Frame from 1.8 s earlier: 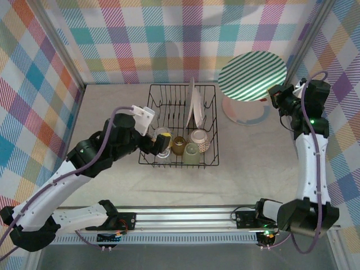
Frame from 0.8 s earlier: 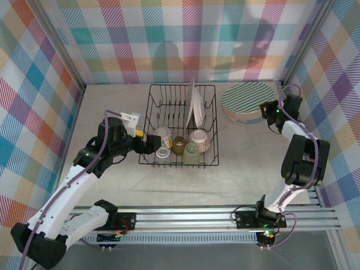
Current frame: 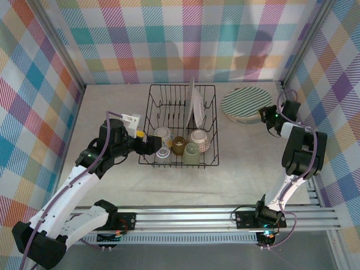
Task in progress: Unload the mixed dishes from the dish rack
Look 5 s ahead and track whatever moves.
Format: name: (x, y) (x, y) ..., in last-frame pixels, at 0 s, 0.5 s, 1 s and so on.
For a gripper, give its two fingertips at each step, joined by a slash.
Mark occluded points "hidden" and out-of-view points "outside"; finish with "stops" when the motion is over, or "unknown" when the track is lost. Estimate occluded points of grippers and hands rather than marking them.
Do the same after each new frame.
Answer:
robot's left gripper: (144, 134)/(161, 138) (144, 134)/(161, 139) (145, 134)/(162, 139) (153, 134)/(166, 141) (153, 133)/(166, 140) (153, 133)/(166, 140) (152, 132)/(166, 137) (165, 125)/(181, 130) (185, 118)/(200, 122) (188, 109)/(199, 112) (185, 107)/(193, 108)
robot's right gripper: (259, 111)/(260, 111) (260, 111)/(260, 113) (259, 113)/(261, 119) (259, 111)/(264, 127) (256, 109)/(263, 125) (255, 107)/(261, 123) (256, 103)/(264, 120) (237, 115)/(249, 123) (230, 131)/(239, 133) (229, 133)/(238, 134) (227, 135)/(234, 133)

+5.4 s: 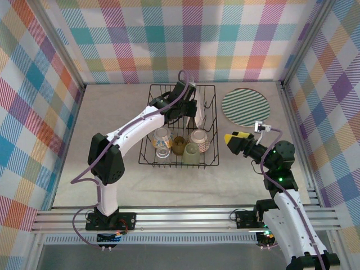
multicolored speckled plate: (190, 103) (189, 103) (188, 102) (184, 99) (177, 96) (177, 100) (178, 104) (185, 110) (193, 115) (201, 121) (202, 121)
robot's left gripper: (189, 105)/(192, 106) (191, 106)/(191, 106) (189, 104)/(189, 104) (185, 101)/(185, 101) (177, 98)/(177, 98) (162, 96)/(162, 96) (166, 111)/(167, 111) (183, 132)/(183, 132) (195, 143)/(195, 143) stops
robot's right gripper: (226, 136)/(233, 133) (225, 136)/(233, 133) (225, 136)/(232, 133) (224, 136)/(232, 133) (224, 137)/(232, 133) (223, 137)/(232, 135) (224, 130)/(233, 134) (227, 128)/(234, 134) (227, 129)/(235, 136) (223, 130)/(230, 137) (222, 131)/(227, 136)

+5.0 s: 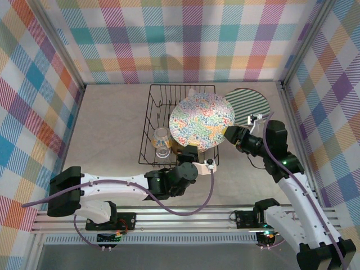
multicolored speckled plate: (202, 121) (202, 123) (201, 124) (205, 122) (228, 107) (247, 104) (249, 107) (247, 106) (246, 106) stops
robot's left gripper: (196, 145)/(196, 145) (196, 146)/(196, 146) (196, 146)/(196, 147) (196, 137)/(199, 154) (161, 124)/(182, 144) (147, 133)/(167, 147) (145, 137)/(163, 147) stops
robot's right gripper: (222, 131)/(227, 136) (224, 132)/(226, 134) (225, 132)/(225, 133) (227, 135)/(228, 135) (248, 118)/(248, 118) (265, 117)/(265, 118) (262, 121)/(262, 121) (260, 116)/(260, 117) (259, 117)/(259, 118) (260, 114)/(262, 123) (262, 110)/(267, 127)

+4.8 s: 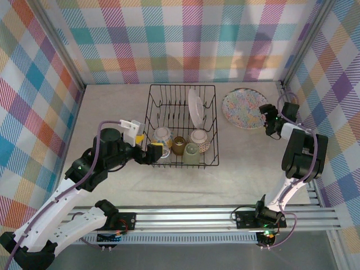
robot's left gripper: (144, 136)/(162, 145) (145, 136)/(162, 145) (145, 136)/(163, 144) (149, 138)/(167, 144) (166, 134)/(181, 134) (182, 119)/(196, 119) (187, 113)/(200, 113) (188, 111)/(197, 110) (194, 109)/(196, 109) (196, 109)/(197, 109) (197, 107)/(198, 107)
robot's right gripper: (261, 110)/(265, 125) (259, 114)/(264, 130) (255, 109)/(260, 125) (255, 112)/(260, 129) (245, 113)/(253, 127) (235, 128)/(242, 134) (228, 137)/(235, 141) stops

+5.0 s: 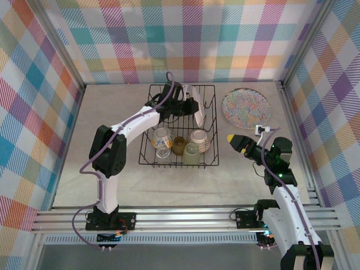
white plate with green rim and emblem: (198, 106) (197, 100) (191, 94) (186, 102) (187, 113) (194, 122) (198, 126) (200, 128) (201, 130) stops
robot's left gripper: (197, 107)/(198, 107) (197, 100)/(197, 100) (190, 97)/(190, 97) (187, 117)/(188, 117) (185, 131)/(185, 132) (189, 140)/(189, 141) (191, 144)/(191, 145) (193, 146)/(193, 147) (193, 147)/(193, 148) (194, 147)/(193, 148) (194, 143)/(193, 151)
robot's right gripper: (228, 137)/(235, 141) (228, 137)/(235, 141) (227, 139)/(232, 139) (227, 139)/(231, 138) (230, 132)/(235, 135) (219, 133)/(226, 139) (212, 134)/(220, 138) (214, 132)/(221, 136) (215, 133)/(220, 136) (217, 133)/(220, 135) (219, 135)/(220, 136)

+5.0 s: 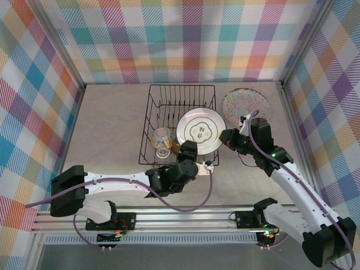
white plate with green rim and emblem: (201, 131) (218, 119) (245, 108) (249, 106) (247, 102) (246, 104) stops
robot's left gripper: (194, 142)/(193, 151) (188, 129)/(196, 150) (155, 122)/(175, 136) (155, 139)/(172, 147) (156, 140)/(172, 149) (156, 140)/(171, 149) (155, 141)/(171, 149) (154, 140)/(170, 149) (152, 143)/(169, 149) (160, 149)/(178, 154) (170, 145)/(190, 153)
robot's right gripper: (219, 135)/(220, 136) (235, 125)/(236, 126) (259, 118)/(259, 118) (260, 115)/(260, 116) (257, 114)/(258, 115) (258, 111)/(258, 112) (257, 109)/(259, 113) (257, 105)/(263, 117) (262, 100)/(271, 117) (250, 112)/(263, 125) (243, 130)/(256, 140)

